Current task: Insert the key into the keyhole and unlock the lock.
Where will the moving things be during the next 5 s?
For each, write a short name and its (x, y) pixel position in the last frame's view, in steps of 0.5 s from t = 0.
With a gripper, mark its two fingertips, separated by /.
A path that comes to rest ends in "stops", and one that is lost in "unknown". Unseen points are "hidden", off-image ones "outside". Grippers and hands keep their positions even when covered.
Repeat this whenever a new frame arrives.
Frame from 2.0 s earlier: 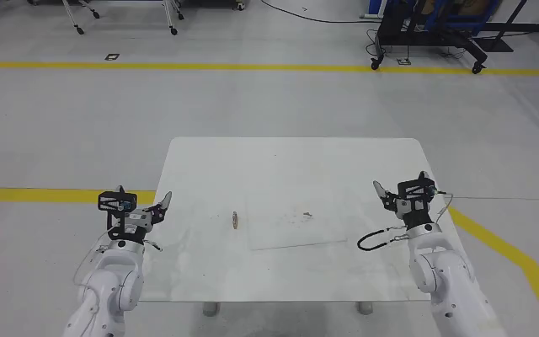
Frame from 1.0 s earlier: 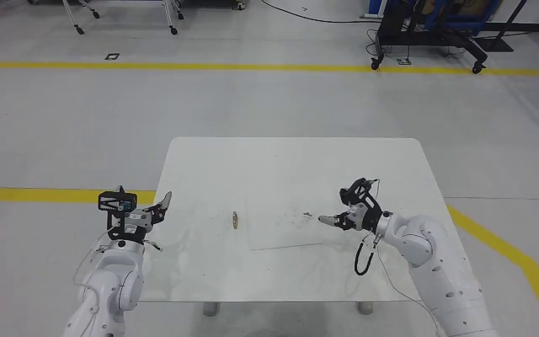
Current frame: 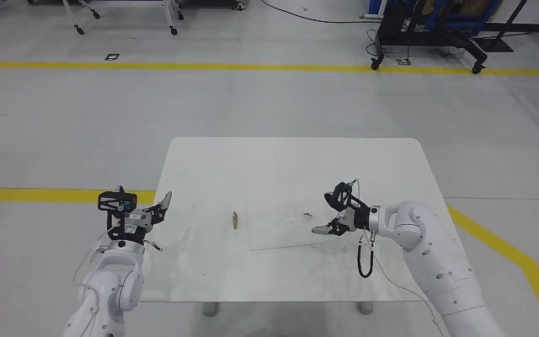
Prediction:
small metal key: (307, 214) (307, 214) hidden hidden (307, 206) (305, 202) (304, 195) (302, 186) (302, 167) (291, 168) (284, 158)
robot's left gripper: (120, 188)/(175, 194) (120, 188)/(175, 194) (120, 188)/(175, 194) (120, 188)/(175, 194) (120, 188)/(175, 194) (120, 188)/(175, 194) (120, 188)/(175, 194) (120, 188)/(175, 194) (157, 178)/(204, 185) (200, 184)/(222, 187) (249, 174)/(248, 170)
robot's right gripper: (313, 234)/(326, 196) (312, 235)/(319, 193) (305, 226)/(307, 197) (304, 216)/(304, 215) (305, 208)/(305, 208) (305, 208)/(305, 207) (300, 191)/(301, 190) (300, 185)/(300, 185) (304, 161)/(305, 161) (295, 161)/(295, 161) (289, 150)/(289, 149)

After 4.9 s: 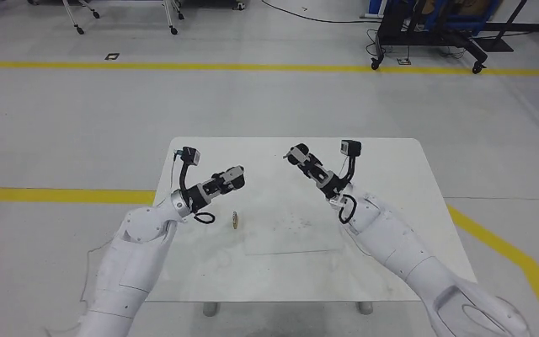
small metal key: (286, 156) (277, 168) (273, 168) (272, 168) (271, 167) (269, 164) (265, 186) (260, 194) (260, 195) (261, 195) (265, 188)
robot's left gripper: (242, 175)/(240, 169) (263, 166)/(268, 166) (270, 169)/(274, 170) (272, 170)/(274, 171) (272, 169)/(272, 169) (265, 166)/(266, 166) (264, 187)/(264, 187) (259, 194)/(260, 194) (260, 193)/(260, 193) (259, 191)/(260, 191) (250, 182)/(251, 183)
robot's right gripper: (292, 148)/(292, 148) (281, 159)/(280, 159) (275, 164)/(275, 164) (274, 165)/(274, 165) (273, 165)/(273, 165) (281, 167)/(272, 168) (282, 170)/(272, 171) (263, 191)/(260, 190) (262, 191)/(261, 191) (261, 193)/(261, 193) (266, 187)/(266, 187)

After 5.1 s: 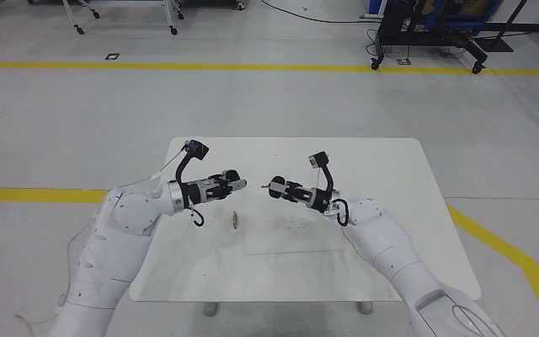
small metal key: (266, 186) (272, 181) (278, 176) (280, 175) (280, 175) (280, 175) (280, 175) (280, 175) (280, 175) (281, 170) (283, 164)
brass padlock: (235, 220) (235, 220) (235, 220) (235, 220) (236, 219) (236, 219) (234, 216) (232, 213) (242, 217) (243, 198) (244, 179)
robot's left gripper: (240, 179)/(247, 183) (207, 210)/(239, 235) (225, 222)/(243, 235) (231, 215)/(243, 223) (234, 217)/(235, 217) (233, 215)/(236, 217) (233, 213)/(239, 217) (231, 209)/(232, 210) (242, 212)/(242, 212) (240, 178)/(240, 178) (244, 176)/(244, 176)
robot's right gripper: (269, 184)/(269, 184) (280, 174)/(280, 174) (282, 173)/(282, 173) (282, 173)/(282, 173) (282, 173)/(282, 173) (282, 173)/(282, 173) (282, 173)/(282, 173) (282, 173)/(282, 173) (282, 173)/(282, 173) (287, 163)/(287, 163) (286, 163)/(286, 163)

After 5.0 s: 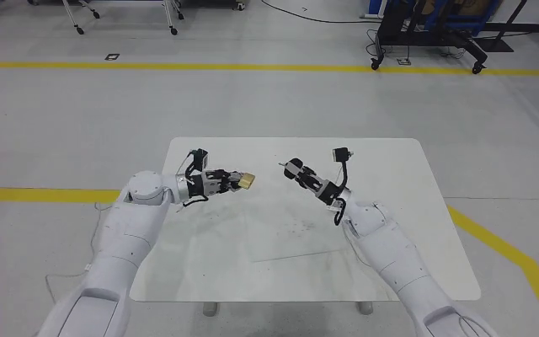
small metal key: (283, 164) (276, 168) (274, 171) (275, 170) (283, 162) (287, 157) (281, 161) (282, 172) (287, 177) (283, 180) (282, 179)
brass padlock: (244, 179) (256, 188) (258, 189) (250, 182) (249, 173) (252, 168) (266, 175) stops
robot's left gripper: (244, 176)/(244, 176) (258, 184)/(258, 183) (266, 186)/(266, 185) (256, 179)/(256, 179) (257, 162)/(257, 162) (260, 166)/(260, 165) (271, 166)/(271, 166) (277, 173)/(277, 172) (274, 171)/(274, 171) stops
robot's right gripper: (286, 163)/(286, 163) (278, 167)/(278, 167) (271, 173)/(271, 173) (279, 171)/(279, 171) (289, 161)/(289, 161) (292, 157)/(292, 157) (290, 162)/(290, 162) (285, 168)/(285, 168) (291, 175)/(291, 175) (287, 179)/(287, 179) (286, 178)/(286, 179)

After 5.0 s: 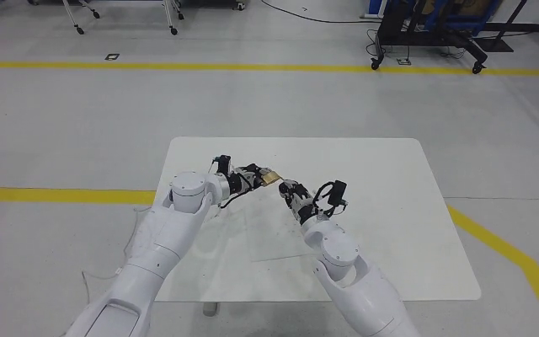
robot's right gripper: (286, 178)/(286, 179) (281, 183)/(281, 183) stops

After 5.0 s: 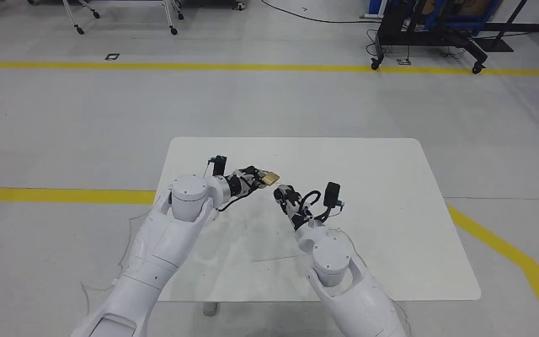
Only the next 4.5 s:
robot's left gripper: (267, 173)/(268, 172) (271, 173)/(271, 173) (273, 176)/(273, 175) (276, 181)/(276, 181) (275, 183)/(275, 183) (276, 183)/(275, 182) (275, 182)/(275, 182) (275, 181)/(275, 181) (274, 177)/(274, 176) (273, 173)/(272, 172)
robot's right gripper: (280, 183)/(280, 184) (280, 184)/(280, 185) (279, 177)/(279, 191) (283, 169)/(280, 202) (282, 175)/(273, 208) (275, 183)/(274, 184) (274, 180)/(274, 180) (277, 179)/(277, 179) (278, 178)/(278, 180) (284, 175)/(272, 207)

